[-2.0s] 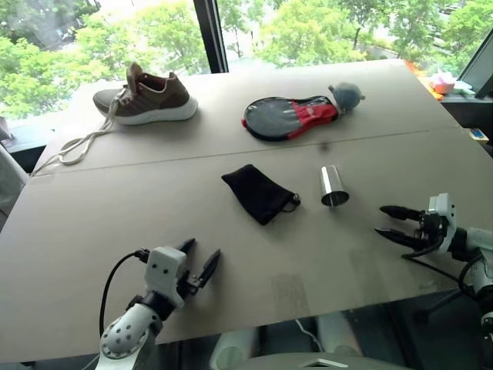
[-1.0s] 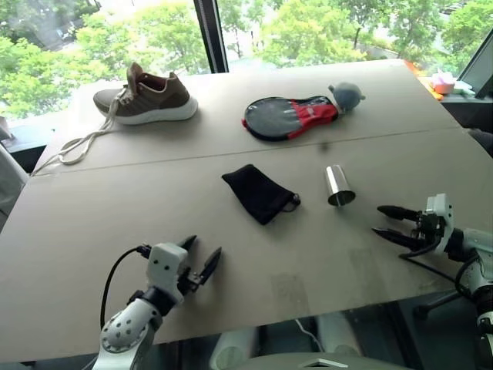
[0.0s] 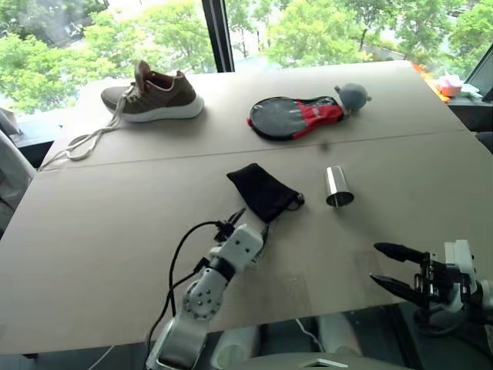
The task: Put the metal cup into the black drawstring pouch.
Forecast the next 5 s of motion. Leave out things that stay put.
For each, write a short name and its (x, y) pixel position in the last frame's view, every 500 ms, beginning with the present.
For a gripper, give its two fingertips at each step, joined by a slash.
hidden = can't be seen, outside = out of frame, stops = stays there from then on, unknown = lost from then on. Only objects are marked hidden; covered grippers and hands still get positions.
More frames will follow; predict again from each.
black drawstring pouch: (263, 192) (262, 189) (260, 183) (257, 177) (260, 170) (272, 171) (288, 162) (287, 162) (286, 163) (286, 164) (290, 175)
metal cup: (338, 187) (339, 187) (340, 187) (340, 187) (340, 187) (336, 184) (310, 171) (303, 190) hidden hidden hidden
left gripper: (245, 208)/(269, 224) (242, 203)/(267, 220) (236, 196)/(260, 210) (242, 197)/(246, 199) (248, 186)/(252, 187) (261, 183)/(265, 186) (273, 158)/(277, 161) (274, 162)/(278, 165) (282, 168)/(286, 171) (290, 174)/(293, 177) (286, 176)/(289, 179)
right gripper: (374, 245)/(370, 274) (377, 240)/(373, 269) (379, 236)/(374, 264) (377, 233)/(372, 260) (355, 184)/(336, 203) (348, 182)/(344, 189) (325, 169)/(322, 175) (316, 184)/(312, 191) (311, 178)/(307, 184) (305, 173)/(301, 178) (301, 187)/(298, 193)

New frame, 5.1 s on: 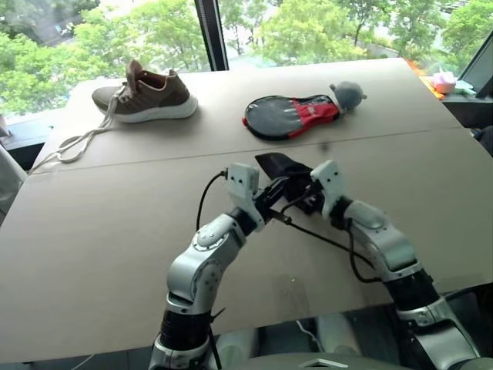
black drawstring pouch: (291, 177) (286, 181) (276, 181) (275, 181) (275, 183) (277, 175) (272, 167) (269, 176) stops
left gripper: (285, 177)/(288, 180) (269, 183)/(272, 187) (253, 190)/(256, 193) (253, 191)/(256, 194) (252, 193)/(259, 197) (243, 177)/(262, 189) (252, 133)/(272, 148) (274, 113)/(291, 130) (281, 123)/(290, 134) (284, 132)/(290, 138) (284, 144)/(290, 149)
right gripper: (300, 190)/(297, 197) (319, 188)/(308, 198) (333, 177)/(315, 191) (317, 184)/(301, 195) (309, 178)/(306, 181) (311, 118)/(307, 121) (286, 79)/(282, 82) (263, 83)/(259, 86) (261, 84)/(257, 87) (262, 80)/(258, 84) outside

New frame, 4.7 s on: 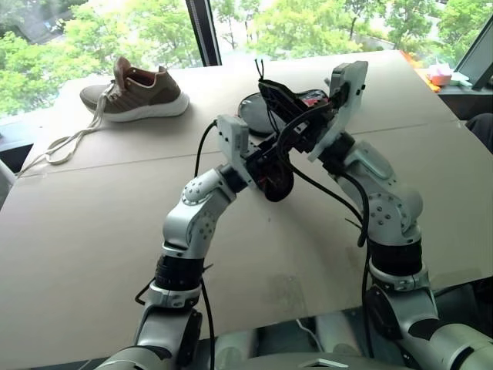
black drawstring pouch: (274, 175) (269, 174) (264, 174) (259, 178) (257, 188) (257, 193) (258, 198) (258, 203) (260, 200) (262, 197) (264, 200)
left gripper: (284, 133)/(290, 139) (284, 151)/(290, 157) (282, 162)/(288, 168) (277, 169)/(282, 174) (275, 186)/(280, 190) (276, 191)/(280, 195) (276, 195)/(281, 200) (276, 199)/(280, 204) (276, 193)/(280, 198) (277, 183)/(280, 188) (277, 190)/(282, 195)
right gripper: (262, 79)/(258, 82) outside outside (291, 120)/(283, 129) (270, 162)/(261, 173) (270, 168)/(263, 181) (270, 173)/(266, 190) (267, 173)/(265, 190) (265, 146)/(263, 156) (267, 113)/(264, 116) (302, 44)/(299, 48)

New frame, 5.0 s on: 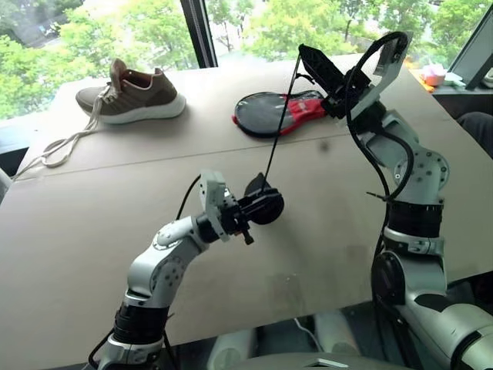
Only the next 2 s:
black drawstring pouch: (264, 200) (267, 198) (253, 204) (240, 210) (234, 213)
left gripper: (277, 190)/(282, 195) (279, 177)/(283, 182) (245, 198)/(255, 208) (211, 220)/(227, 234) (191, 235)/(212, 252)
right gripper: (302, 44)/(299, 48) (309, 16)/(306, 20) (322, 91)/(318, 101) (336, 166)/(330, 182) (350, 201)/(342, 217)

